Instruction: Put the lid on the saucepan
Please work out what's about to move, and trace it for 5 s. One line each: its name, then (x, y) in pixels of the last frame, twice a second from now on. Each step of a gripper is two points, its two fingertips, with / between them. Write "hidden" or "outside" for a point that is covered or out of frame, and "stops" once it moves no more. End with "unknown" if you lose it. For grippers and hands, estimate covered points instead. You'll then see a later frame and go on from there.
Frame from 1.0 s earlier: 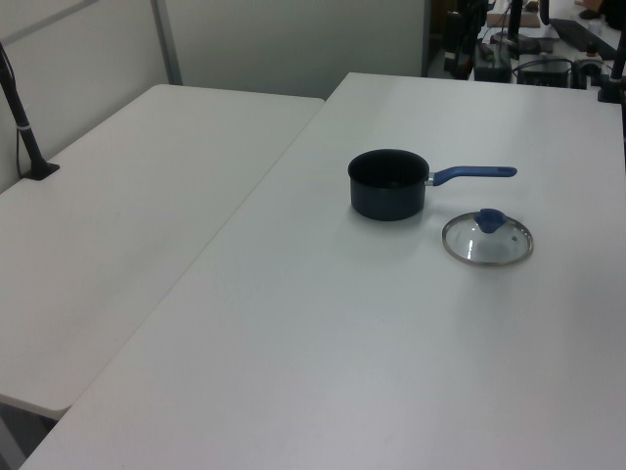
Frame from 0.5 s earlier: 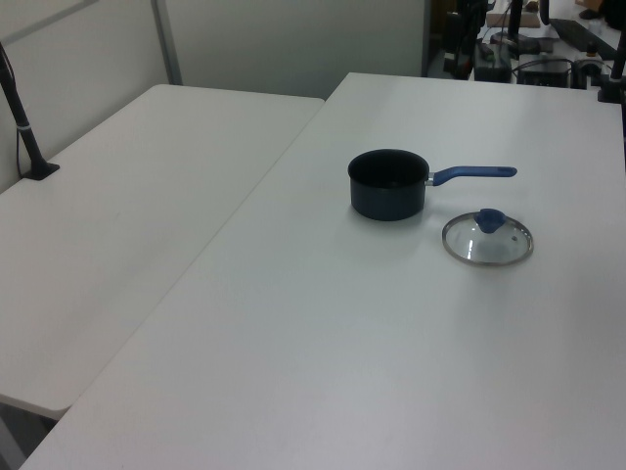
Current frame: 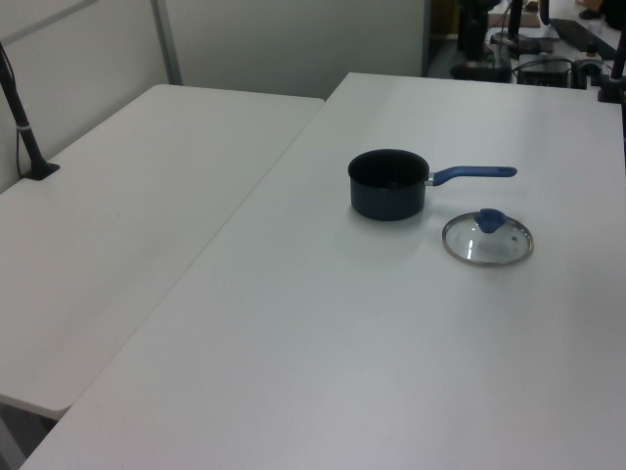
glass lid with blue knob: (488, 238) (488, 238) (488, 238) (488, 238) (486, 236) (479, 220) (429, 139) (397, 138) (386, 152) (385, 164) (385, 168)
gripper: (476, 62)/(471, 80) (503, 122)/(511, 140) (497, 195)/(482, 220) (506, 203)/(485, 228) (504, 223)/(486, 243) (492, 211)/(484, 228) (443, 137)/(437, 149) (403, 128)/(394, 137) (398, 145)/(390, 154) (395, 164)/(386, 174) (401, 150)/(381, 169)

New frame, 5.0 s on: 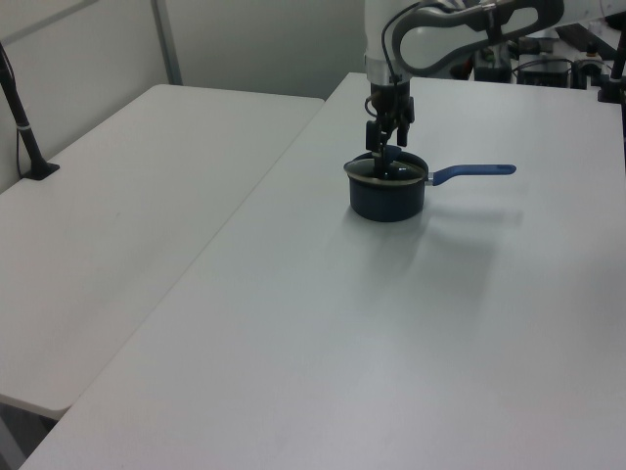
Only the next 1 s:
gripper: (402, 149)/(381, 167) (414, 87)/(390, 103) (460, 56)/(436, 74)

